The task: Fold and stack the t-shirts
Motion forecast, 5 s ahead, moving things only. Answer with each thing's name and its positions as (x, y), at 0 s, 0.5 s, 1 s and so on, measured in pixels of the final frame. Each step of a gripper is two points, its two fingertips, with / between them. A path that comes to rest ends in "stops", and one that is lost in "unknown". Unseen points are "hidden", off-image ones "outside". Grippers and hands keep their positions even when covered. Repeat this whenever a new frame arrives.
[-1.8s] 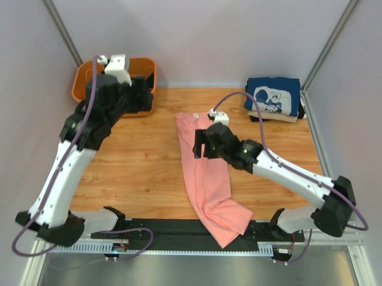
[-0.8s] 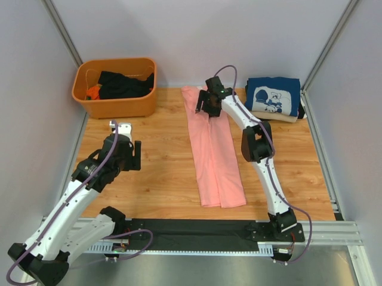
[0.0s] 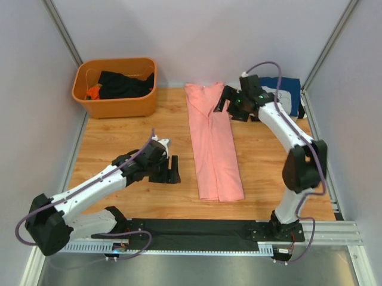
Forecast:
pink t-shirt: (213, 143) (213, 143) (213, 143) (213, 144) (212, 143) (212, 143) (213, 144) (212, 144) (209, 148) (206, 133) (205, 128)
robot's left gripper: (166, 179)/(180, 180) (184, 191)/(198, 191) (192, 195)/(200, 194) (195, 194)/(195, 194) (186, 186)/(186, 186) (186, 197)/(199, 198) (197, 202)/(204, 202) (203, 200)/(203, 200) (196, 202)/(196, 202) (189, 156)/(189, 156) (191, 137)/(191, 137)
robot's right gripper: (216, 112)/(233, 119) (240, 174)/(255, 182) (237, 190)/(243, 193) (237, 196)/(237, 196) (237, 186)/(237, 186) (237, 188)/(237, 188) (239, 194)/(239, 194) (239, 195)/(239, 195) (235, 195)/(235, 195) (231, 151)/(231, 151) (229, 134)/(229, 134)

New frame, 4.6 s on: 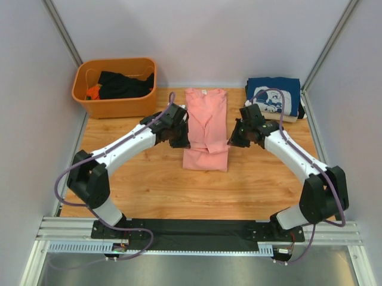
pink t-shirt: (205, 130) (205, 128) (205, 127) (205, 127) (205, 127) (205, 127) (206, 130) (204, 148) (203, 157) (201, 150) (201, 145)
robot's left gripper: (190, 147)/(190, 147) (191, 136)/(191, 136) (184, 124)/(195, 120) (177, 143)/(190, 140) (173, 165)/(186, 161) (184, 164)/(189, 162) (188, 167)/(188, 167) (186, 185)/(186, 185) (178, 191)/(178, 191) (174, 156)/(174, 156) (177, 133)/(177, 133)
robot's right gripper: (230, 143)/(230, 143) (228, 133)/(228, 133) (225, 109)/(232, 112) (226, 147)/(238, 152) (222, 161)/(230, 165) (223, 164)/(225, 164) (226, 168)/(226, 168) (230, 184)/(230, 184) (232, 189)/(232, 190) (228, 154)/(228, 155) (227, 134)/(227, 134)

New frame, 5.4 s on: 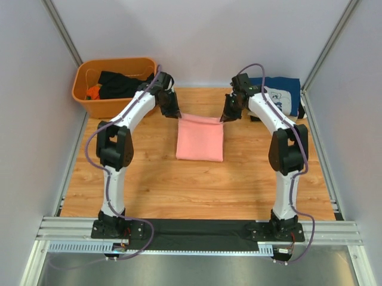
pink t-shirt: (201, 138) (201, 138) (201, 138) (199, 139) (204, 136) (223, 127) (254, 102) (260, 91) (266, 87) (269, 88) (270, 89)
robot's left gripper: (178, 118)/(181, 117) (174, 116)/(188, 111) (151, 146)/(167, 145) (136, 160)/(153, 160) (126, 164)/(143, 164) (122, 162)/(140, 162) (123, 162)/(140, 162) stops
robot's right gripper: (223, 121)/(224, 121) (220, 121)/(235, 127) (217, 126)/(228, 131) (216, 126)/(218, 127) (216, 125)/(217, 126) (233, 107)/(233, 107) (261, 85)/(261, 85) (274, 68)/(274, 68) (284, 68)/(284, 68) (288, 72)/(288, 72) (287, 77)/(298, 81)

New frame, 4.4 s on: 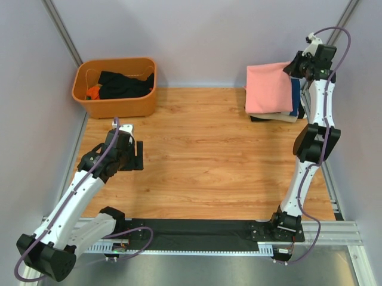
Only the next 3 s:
robot's left gripper: (125, 163)/(142, 163) (125, 164)/(143, 164) (121, 162)/(141, 161) (118, 162)/(139, 161) stops
robot's right gripper: (287, 70)/(288, 70) (290, 79)/(291, 79) (303, 48)/(320, 58) (247, 73)/(264, 79) (197, 176)/(216, 171) (201, 183)/(220, 178) (205, 183)/(223, 178)

